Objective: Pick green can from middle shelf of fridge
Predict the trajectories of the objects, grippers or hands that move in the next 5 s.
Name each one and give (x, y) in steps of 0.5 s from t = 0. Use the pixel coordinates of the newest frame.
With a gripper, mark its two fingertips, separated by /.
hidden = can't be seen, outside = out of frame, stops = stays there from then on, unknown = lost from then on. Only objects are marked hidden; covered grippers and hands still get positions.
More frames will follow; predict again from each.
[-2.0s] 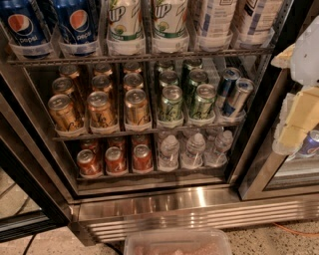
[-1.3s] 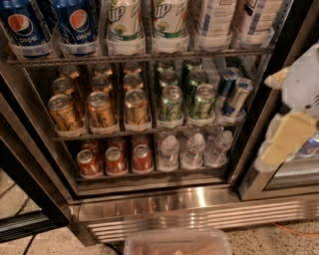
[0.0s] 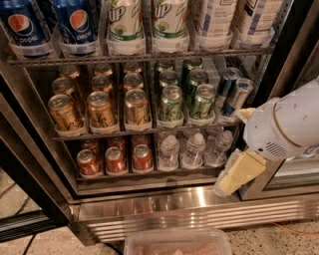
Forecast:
robot gripper: (218, 192)/(236, 113) (204, 186)/(236, 119) (195, 178)/(237, 119) (189, 171)/(238, 116) (186, 167)/(239, 114) (183, 163)/(240, 112) (183, 154)/(236, 112) (188, 143)/(229, 110) (190, 136)/(233, 104) (192, 133)/(239, 104) (191, 136)/(247, 102)

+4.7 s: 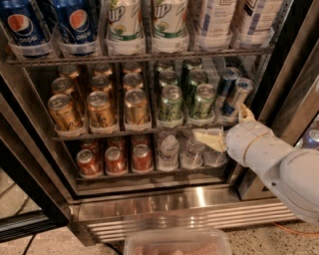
robot gripper: (193, 131)/(242, 104) (190, 138)/(248, 101) (187, 138)/(249, 100) (186, 133)/(246, 100) (189, 124)/(240, 101) (191, 121)/(235, 98) (187, 121)/(233, 98) (185, 125)/(226, 103) (185, 124)/(223, 103) (186, 121)/(223, 103) (187, 119)/(224, 101)

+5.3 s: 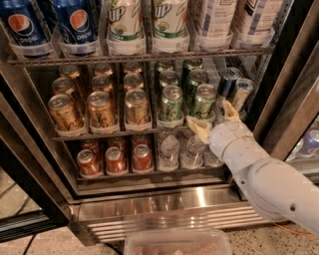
green soda can: (202, 102) (202, 102) (202, 102) (202, 102) (201, 102) (201, 102) (201, 101) (203, 100) (206, 100) (210, 100) (212, 102)
robot gripper: (187, 117)/(224, 101) (186, 112)/(221, 97) (186, 107)/(220, 93) (187, 105)/(217, 93) (186, 104)/(216, 94) (185, 104)/(215, 94) (185, 103)/(215, 93) (187, 102)/(217, 92) (190, 103)/(220, 91) (193, 103)/(223, 91) (195, 105)/(225, 92)

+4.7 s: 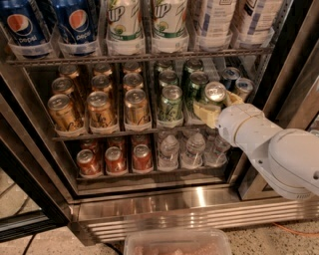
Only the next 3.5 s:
green soda can: (211, 101) (212, 102) (212, 101) (209, 99) (205, 97) (198, 100) (183, 110) (168, 121)
green soda can: (196, 90) (197, 91) (197, 93) (198, 95) (200, 98) (202, 100) stops
green soda can: (191, 77) (192, 78) (192, 80) (193, 82) (194, 84) (195, 87) stops
robot gripper: (194, 104)/(224, 91) (195, 105)/(226, 92) (195, 105)/(225, 91) (193, 104)/(223, 88) (188, 102)/(218, 85) (181, 105)/(210, 85) (166, 119)/(196, 94) (152, 132)/(181, 101)

